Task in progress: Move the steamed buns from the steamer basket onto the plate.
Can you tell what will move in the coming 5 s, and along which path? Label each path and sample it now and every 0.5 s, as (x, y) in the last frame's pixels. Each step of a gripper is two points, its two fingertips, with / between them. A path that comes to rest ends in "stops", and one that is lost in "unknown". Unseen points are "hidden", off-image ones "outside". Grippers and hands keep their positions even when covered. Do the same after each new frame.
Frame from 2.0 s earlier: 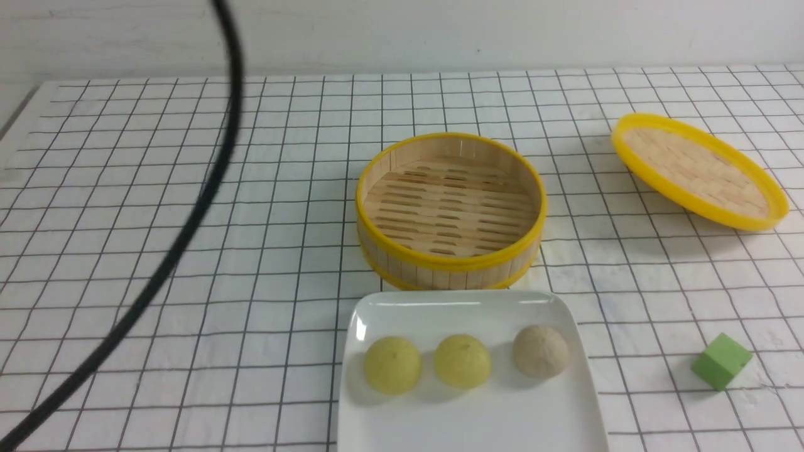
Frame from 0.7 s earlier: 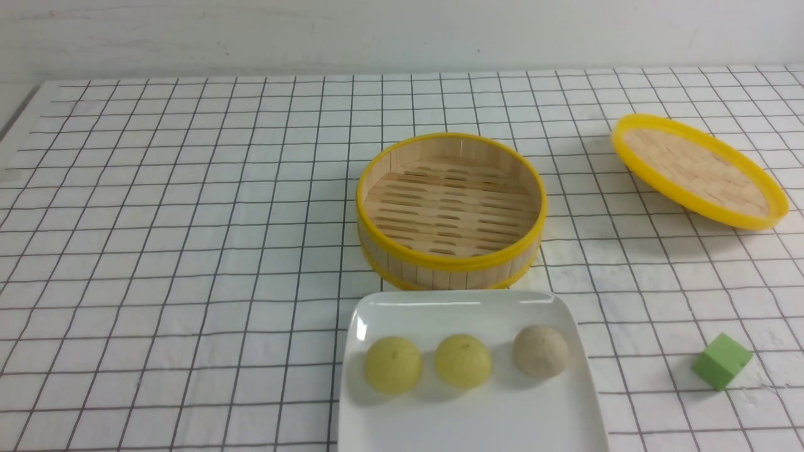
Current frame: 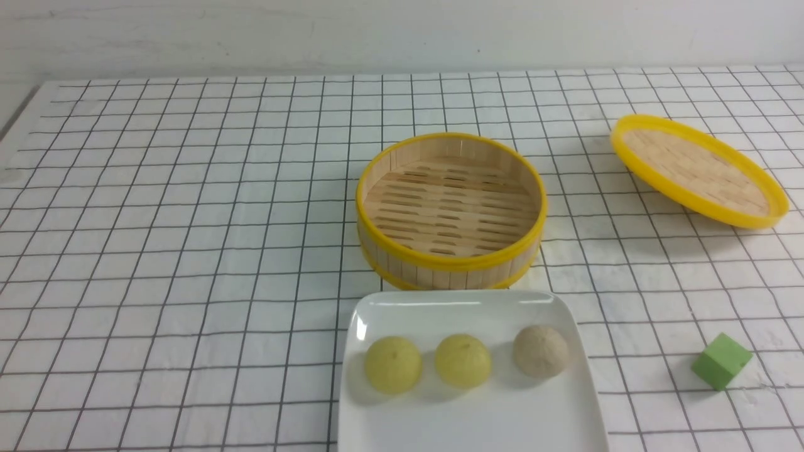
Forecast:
robot's left gripper: outside outside outside outside outside outside outside outside/(11, 433) outside/(43, 405) outside/(31, 445) outside

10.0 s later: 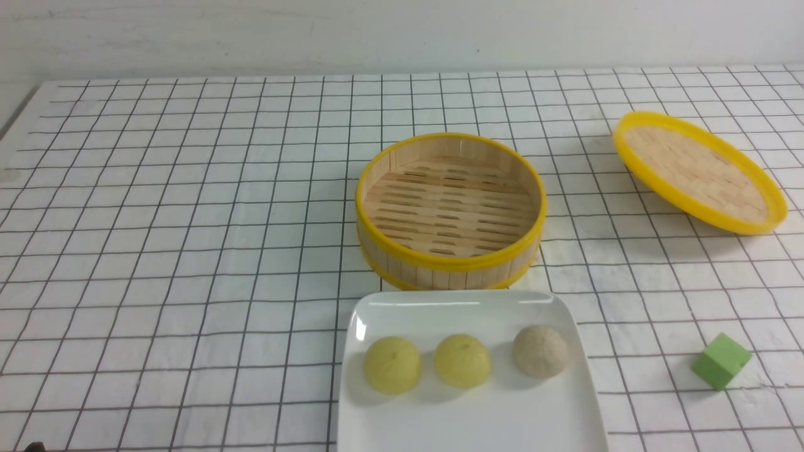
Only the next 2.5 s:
yellow-rimmed bamboo steamer lid: (700, 173) (700, 178) (690, 178) (682, 176) (681, 171) (681, 168)

